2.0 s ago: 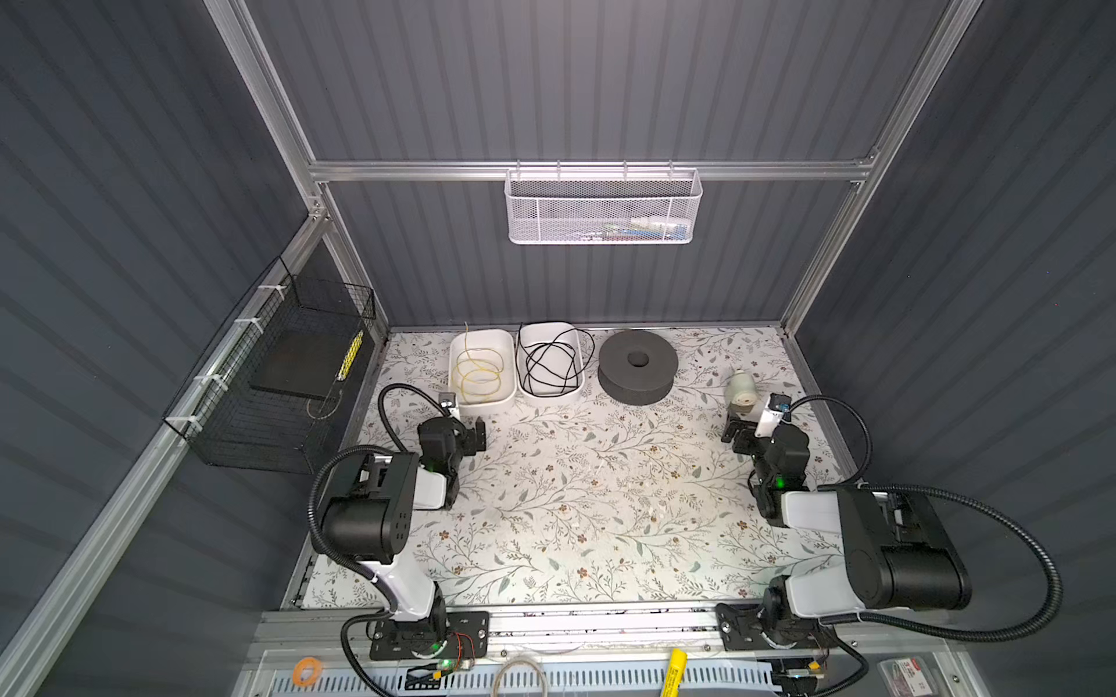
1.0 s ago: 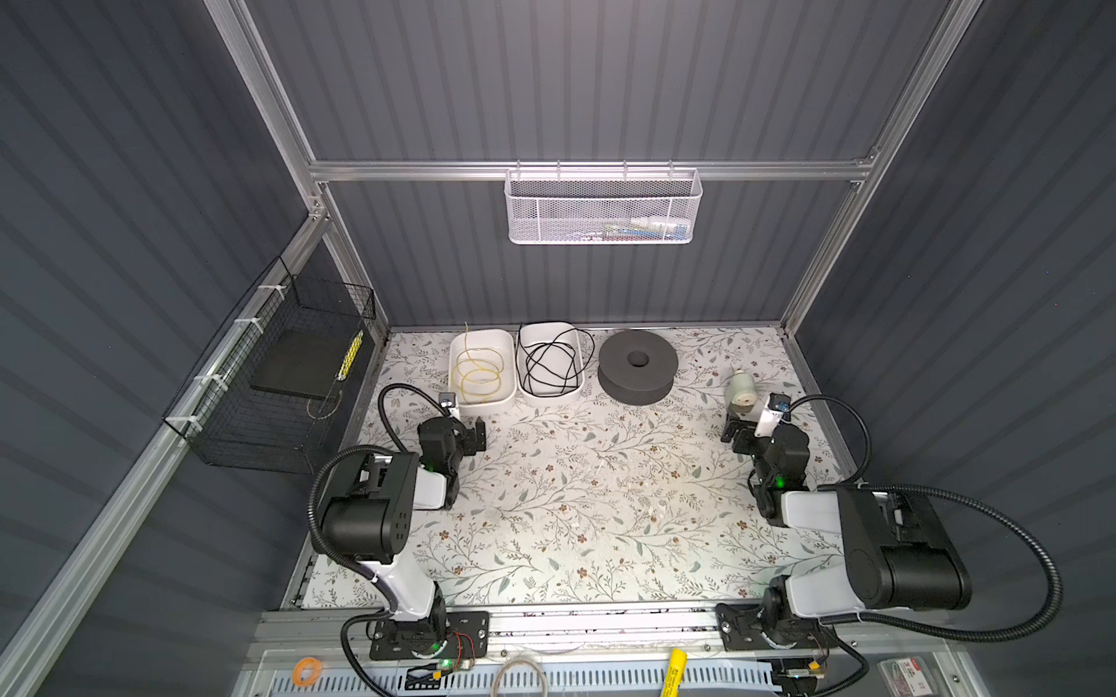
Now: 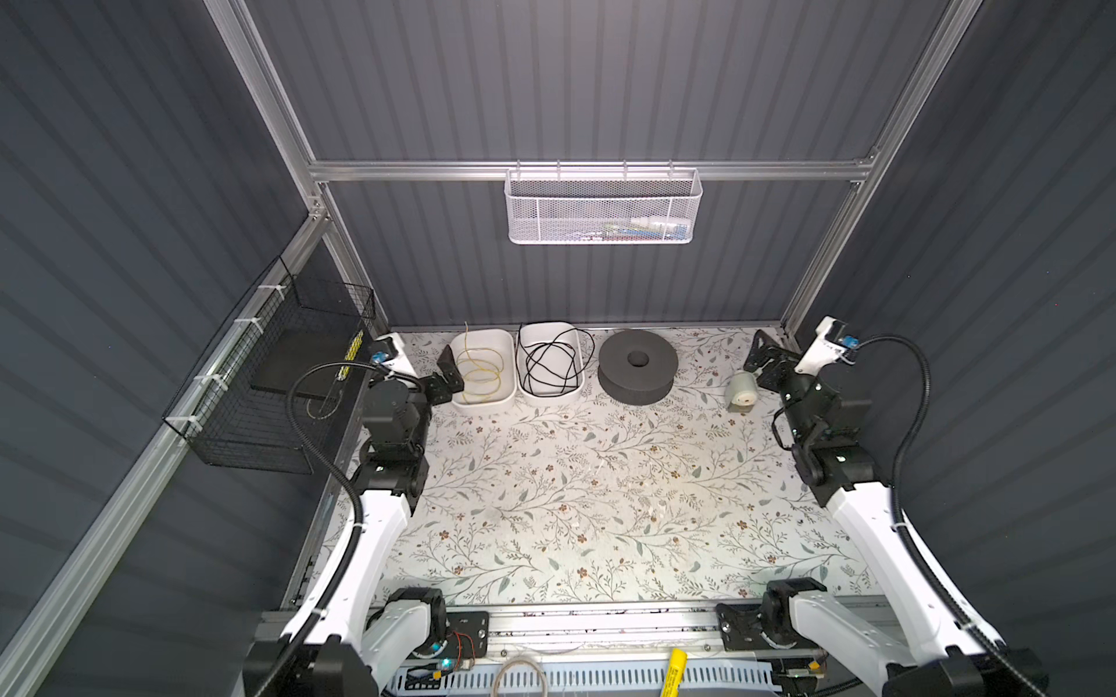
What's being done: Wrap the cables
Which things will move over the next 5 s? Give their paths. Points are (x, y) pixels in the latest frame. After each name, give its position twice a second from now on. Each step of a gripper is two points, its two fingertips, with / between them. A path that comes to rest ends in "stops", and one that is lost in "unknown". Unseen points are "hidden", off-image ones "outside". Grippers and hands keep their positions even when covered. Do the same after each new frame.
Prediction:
dark grey spool: (638, 366) (638, 366) (638, 366) (638, 366) (637, 363) (642, 360) (620, 402) (586, 448) (568, 469) stops
robot's left gripper: (402, 361)/(448, 349) (418, 412)/(449, 389) (489, 400)/(500, 386) (497, 393)/(505, 384) (498, 396)/(508, 387) (496, 391)/(507, 382) (488, 396)/(501, 384) (477, 404)/(492, 389) stops
robot's right gripper: (756, 334)/(802, 348) (724, 385)/(743, 395) (684, 380)/(691, 393) (657, 373)/(662, 385) (651, 370)/(651, 372) (655, 365)/(656, 365) (652, 403)/(652, 403) (599, 461)/(599, 461) (583, 477)/(584, 477) (594, 483)/(599, 494) (612, 456)/(628, 464)

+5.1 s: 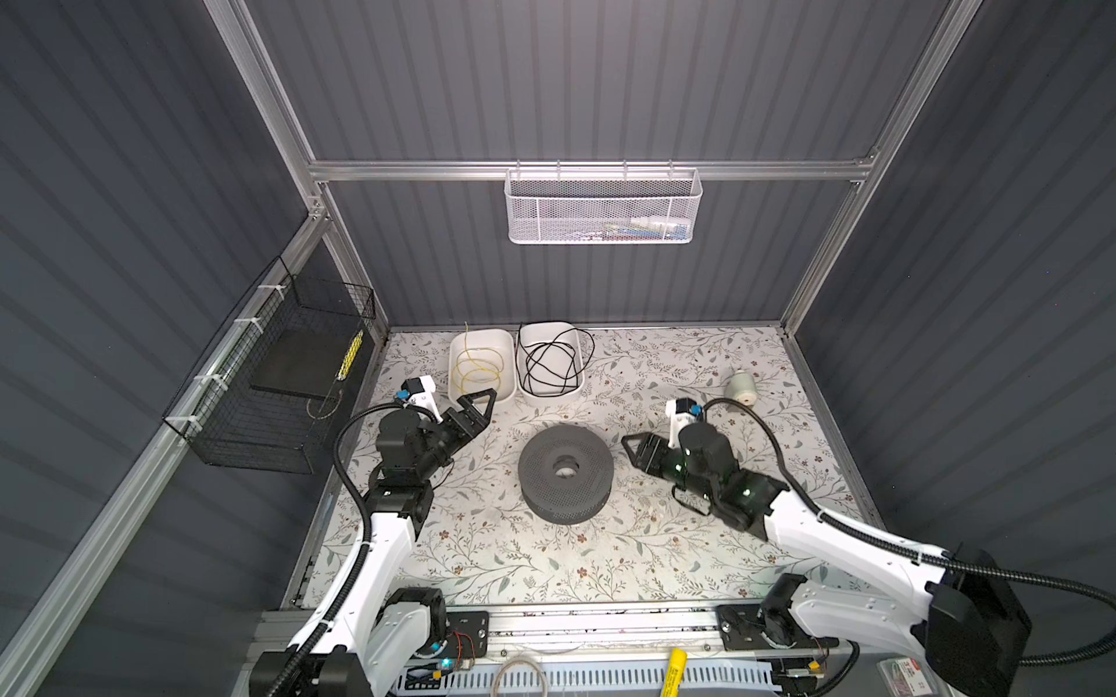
black cable: (551, 361) (551, 361) (551, 361) (551, 361) (551, 361) (551, 361) (551, 361) (550, 360) (552, 355) (558, 352) (588, 399)
robot's right gripper: (622, 438)/(639, 444) (586, 359)/(607, 358) (588, 350)/(601, 352) (583, 352)/(591, 355) (582, 344)/(589, 346) (585, 345)/(595, 348) (589, 345)/(600, 348) (585, 346)/(585, 346) (557, 302)/(558, 302) (625, 253)/(625, 252) (700, 385)/(703, 384)

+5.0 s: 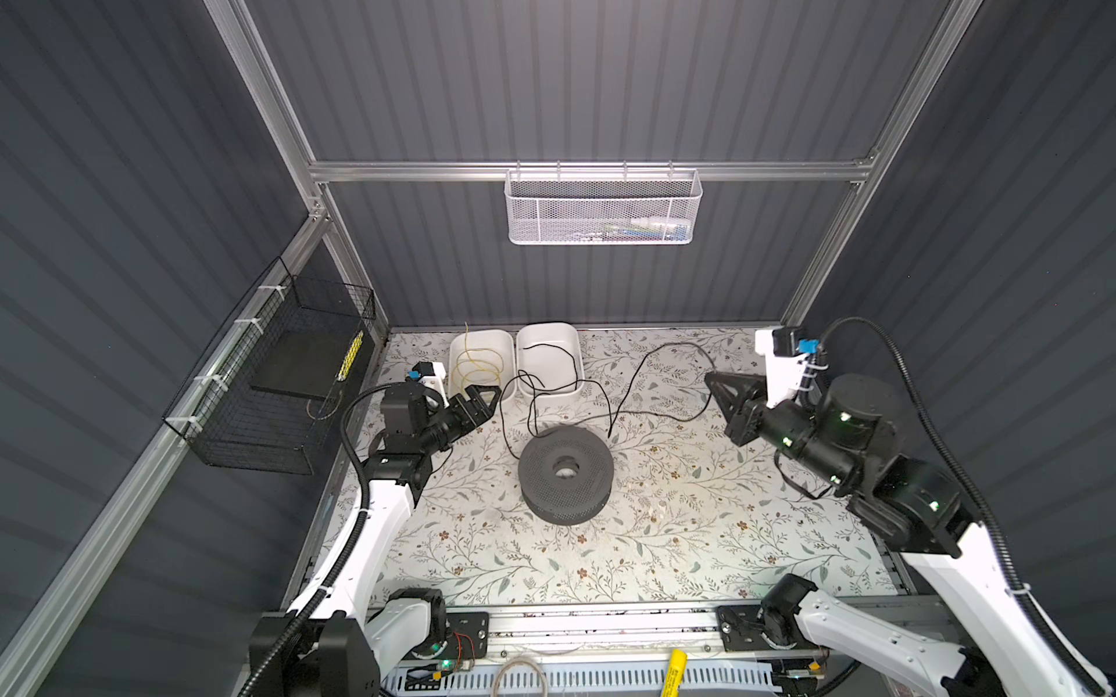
black cable: (588, 396) (600, 451) (600, 451) (597, 452) (591, 453) (586, 454) (584, 448) (582, 443) (577, 443) (578, 443) (582, 435)
robot's left gripper: (476, 406)/(499, 390) (503, 408)/(529, 394) (533, 394)/(547, 390) (552, 344)/(552, 344) (522, 353)/(523, 353) (486, 392)/(487, 392) (489, 379)/(490, 379) (497, 327)/(498, 327) (500, 343)/(501, 343) (503, 352)/(504, 352) (508, 324)/(508, 324)
robot's right gripper: (703, 377)/(705, 376) (675, 431)/(698, 426) (638, 407)/(658, 405) (619, 388)/(635, 388) (600, 369)/(617, 369) (575, 392)/(589, 391) (520, 449)/(533, 441) (521, 410)/(538, 405) (515, 417)/(529, 416) (516, 418)/(516, 418) (536, 394)/(536, 394)

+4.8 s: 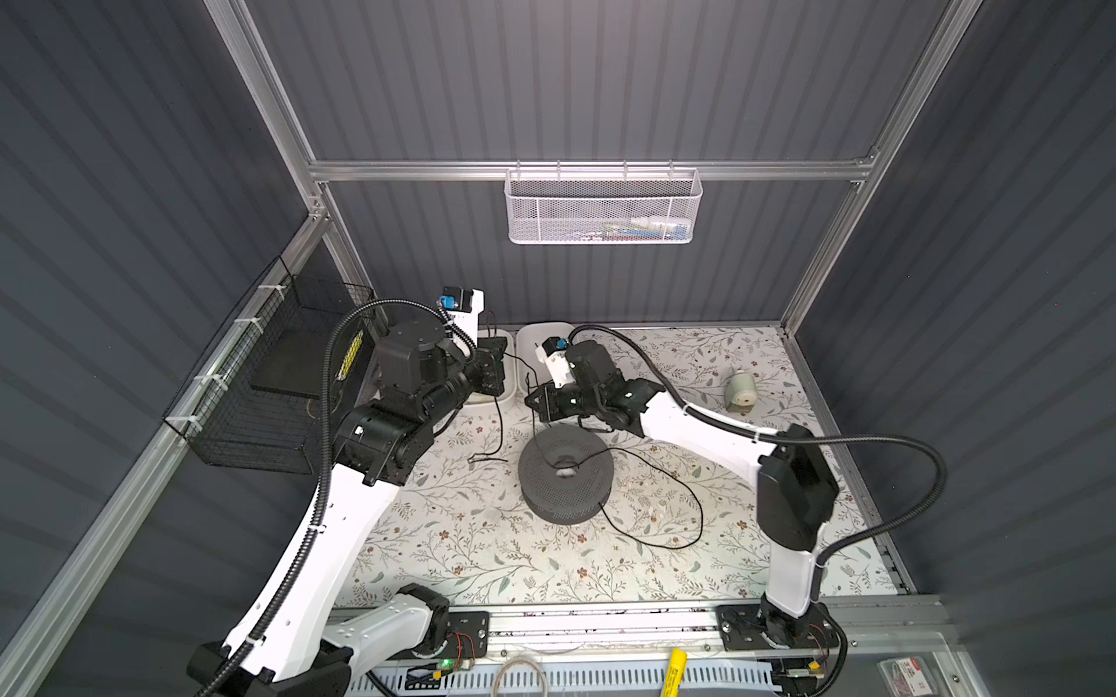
black cable: (579, 439) (587, 427) (592, 421) (599, 438) (611, 443) (622, 448) (632, 449) (642, 447) (647, 447) (663, 445) (671, 442)
robot's left gripper: (505, 341)/(506, 341) (515, 294)/(516, 294) (497, 269)/(497, 269) (510, 314)/(511, 315) (501, 318)/(502, 318) (516, 352)/(516, 352) (533, 354)/(534, 354) (541, 353)/(541, 353) (534, 348)/(550, 351) (516, 358)/(546, 365) (544, 383)/(563, 391)
robot's right gripper: (526, 400)/(526, 400) (577, 399)/(577, 398) (622, 411)/(622, 411) (621, 464)/(621, 464) (672, 360)/(673, 360) (644, 376)/(656, 375) (574, 413)/(587, 401) (527, 450)/(537, 436) (528, 433)/(528, 433) (626, 360)/(627, 360) (666, 359)/(666, 359)

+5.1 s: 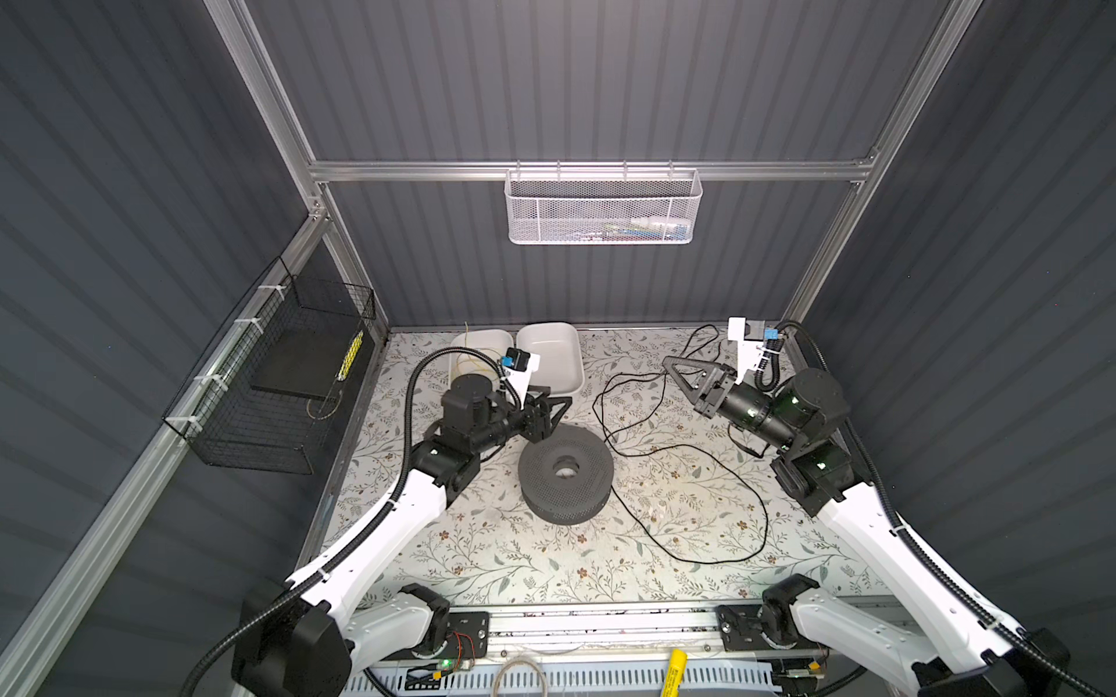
robot's left gripper: (553, 391)/(572, 401) (588, 411)/(607, 429) (595, 415)/(609, 428) (605, 421)/(605, 421) (594, 410)/(611, 427) (614, 408)/(619, 413) (609, 419)/(609, 419) (620, 394)/(620, 394) (621, 417)/(621, 417) stops
robot's right gripper: (664, 364)/(664, 363) (662, 368)/(662, 368) (665, 362)/(665, 362) (668, 357)/(668, 357) (666, 353)/(666, 353) (667, 354)/(667, 354) (671, 333)/(671, 333) (673, 335)/(679, 343) (683, 362)/(693, 373) (633, 381)/(638, 392) (621, 381)/(624, 390)

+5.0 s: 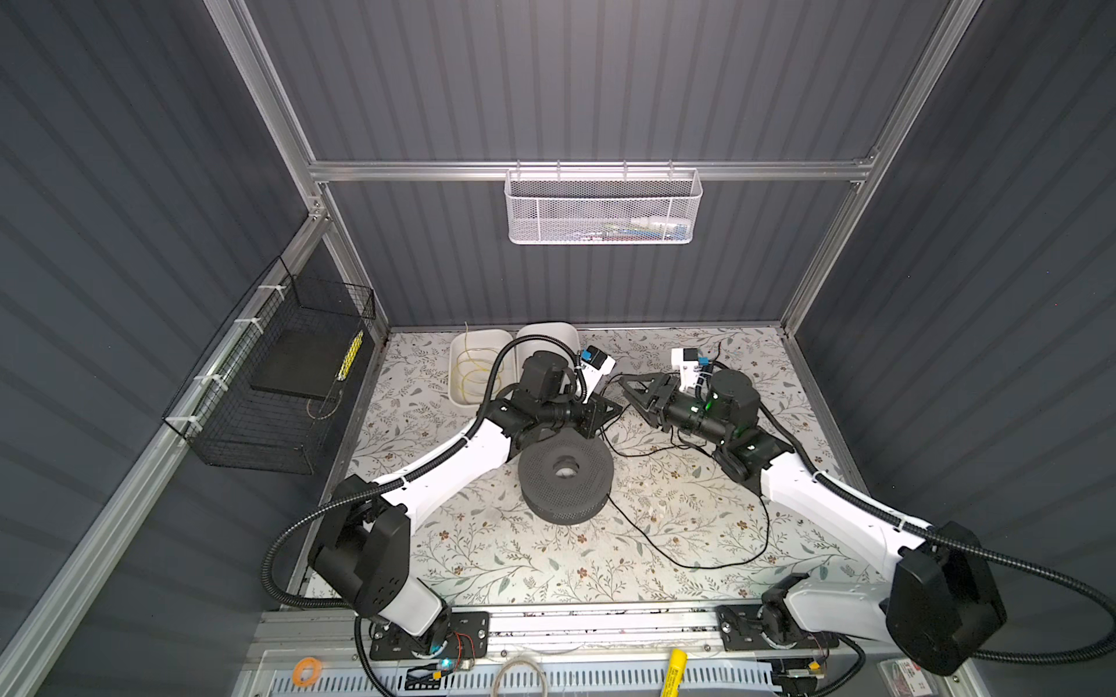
robot's left gripper: (622, 411)/(622, 411) (625, 418)/(625, 418) (601, 433)/(613, 447) (604, 419)/(614, 430) (615, 418)/(615, 418) (618, 420)/(618, 421) (611, 434)/(612, 434) (592, 441)/(597, 445) (503, 451)/(528, 445) (527, 478)/(541, 467) (534, 462)/(535, 461)
robot's right gripper: (621, 381)/(624, 390) (614, 376)/(615, 378) (625, 370)/(625, 370) (628, 365)/(628, 366) (627, 365)/(627, 365) (627, 369)/(628, 377) stops

